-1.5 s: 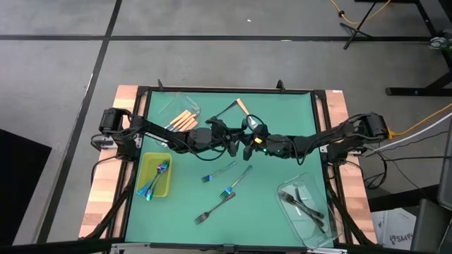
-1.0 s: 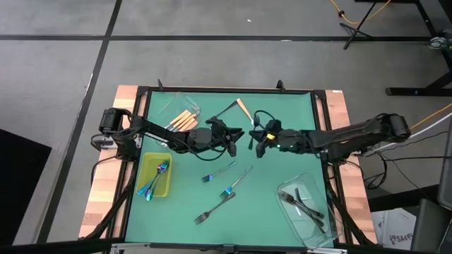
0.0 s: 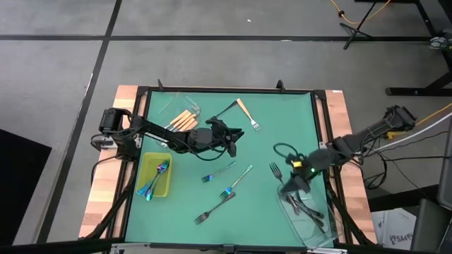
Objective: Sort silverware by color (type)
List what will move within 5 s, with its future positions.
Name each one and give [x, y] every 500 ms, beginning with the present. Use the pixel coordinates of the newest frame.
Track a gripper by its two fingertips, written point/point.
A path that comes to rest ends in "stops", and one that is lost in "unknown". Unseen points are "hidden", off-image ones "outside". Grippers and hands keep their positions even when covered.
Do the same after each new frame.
black fork: [284, 187] [292, 195] [300, 204] [305, 206] stops
robot's left gripper: [242, 130]/[244, 132] [242, 130]/[244, 132] [242, 130]/[244, 132] [242, 130]/[244, 132] [242, 130]/[244, 132] [242, 130]/[244, 132] [242, 130]/[244, 132] [242, 130]/[244, 132] [242, 130]/[244, 132] [244, 134]/[245, 137] [246, 147]/[247, 151]
robot's right gripper: [282, 192]/[282, 192] [306, 214]/[306, 214] [306, 211]/[306, 211] [305, 208]/[305, 208] [304, 205]/[304, 205] [303, 207]/[305, 205] [304, 208]/[306, 206] [307, 209]/[308, 207] [308, 209]/[309, 207] [303, 205]/[303, 203] [296, 192]/[296, 190]

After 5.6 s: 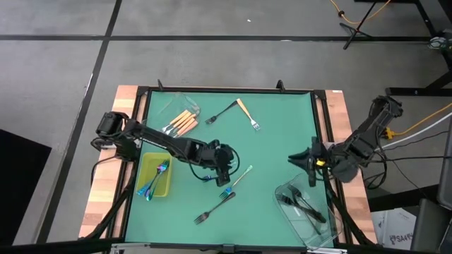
iridescent fork: [219, 171] [219, 171] [219, 171] [219, 171] [219, 171] [220, 172] [221, 172] [234, 170] [237, 167] [240, 164] [243, 161]
robot's left gripper: [231, 164]/[232, 167] [222, 172]/[223, 175] [215, 171]/[216, 175] [216, 170]/[217, 174] [216, 172]/[217, 175] [216, 172]/[217, 174] [217, 172]/[217, 173] [227, 170]/[227, 170] [232, 164]/[232, 164] [233, 158]/[233, 158] [238, 156]/[238, 157]
robot's right gripper: [288, 160]/[289, 158] [281, 142]/[282, 140] [276, 137]/[277, 135] [264, 139]/[265, 136] [259, 141]/[261, 139] [258, 142]/[259, 140] [256, 145]/[257, 143] [250, 149]/[250, 147] [249, 150]/[250, 148] [245, 157]/[245, 155] [244, 155]/[244, 153]

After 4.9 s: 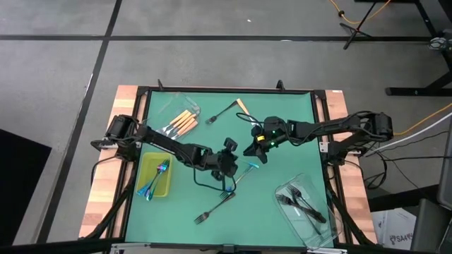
iridescent fork: [242, 162] [247, 158] [247, 156] [246, 155] [246, 152] [240, 143] [236, 126] [234, 116] [235, 118] [237, 122] [236, 123]
robot's left gripper: [237, 157]/[237, 157] [241, 154]/[241, 154] [241, 151]/[241, 151] [241, 151]/[241, 151] [241, 149]/[241, 151] [240, 148]/[240, 150] [227, 141]/[228, 143] [231, 129]/[231, 131] [235, 118]/[236, 120] stops
robot's right gripper: [244, 154]/[244, 153] [246, 157]/[246, 155] [247, 160]/[247, 158] [247, 158]/[247, 158] [246, 155]/[246, 155] [243, 146]/[243, 146] [235, 130]/[235, 130] [234, 121]/[234, 121] stops

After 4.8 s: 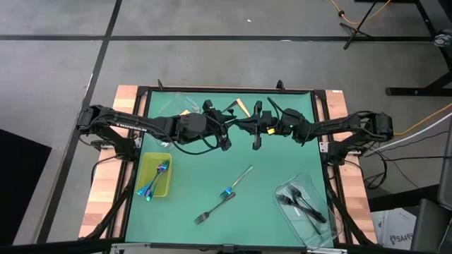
iridescent fork: [237, 122] [236, 124] [236, 124] [235, 124] [230, 126] [208, 145] [184, 176] [172, 177] [159, 178] [153, 179] [151, 180]
robot's left gripper: [237, 116]/[238, 118] [237, 117]/[238, 118] [238, 118]/[238, 118] [238, 118]/[238, 118] [235, 121]/[235, 121] [221, 142]/[221, 142] [189, 173]/[189, 173] [158, 164]/[158, 164] [150, 168]/[150, 168] [150, 176]/[150, 176] [146, 177]/[146, 177]
robot's right gripper: [234, 123]/[234, 123] [234, 123]/[234, 123] [234, 123]/[234, 123] [234, 124]/[234, 121] [233, 130]/[234, 125] [234, 134]/[235, 129] [236, 137]/[237, 133] stops

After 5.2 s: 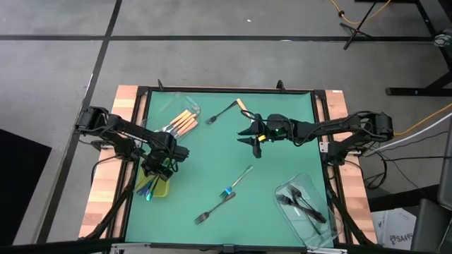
robot's left gripper: [146, 176]/[146, 176] [145, 175]/[147, 176] [144, 177]/[147, 179] [159, 174]/[161, 177] [179, 169]/[181, 172] [185, 164]/[188, 166] [186, 162]/[188, 164] [187, 162]/[189, 164] [190, 156]/[192, 158] [193, 152]/[196, 154] [198, 147]/[201, 150]
robot's right gripper: [238, 140]/[238, 135] [238, 140]/[238, 135] [239, 141]/[239, 136] [240, 139]/[241, 135] [246, 118]/[249, 114] [252, 109]/[254, 106] [248, 117]/[250, 113] [248, 119]/[250, 116] [249, 118]/[249, 117] [249, 117]/[249, 117] [245, 116]/[245, 116]

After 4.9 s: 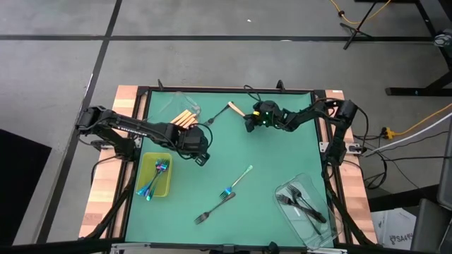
wooden-handled fork: [243, 114] [238, 111] [234, 108] [229, 111] [223, 114] [220, 116] [220, 116] [220, 116] [219, 116] [215, 116] [199, 113]
robot's left gripper: [197, 148]/[199, 150] [201, 145]/[204, 147] [212, 128]/[215, 129] [216, 112]/[219, 113] [217, 110]/[219, 110] [217, 110]/[220, 111] [217, 110]/[220, 111] [217, 110]/[219, 111] [217, 110]/[219, 111] [218, 114]/[220, 115] [201, 110]/[203, 110]
robot's right gripper: [245, 116]/[245, 116] [241, 116]/[241, 116] [236, 111]/[236, 111] [231, 114]/[231, 114] [222, 119]/[222, 119] [220, 121]/[220, 121] [220, 122]/[220, 122] [220, 123]/[220, 122] [220, 121]/[220, 120] [220, 126]/[221, 123] [223, 126]/[224, 123]

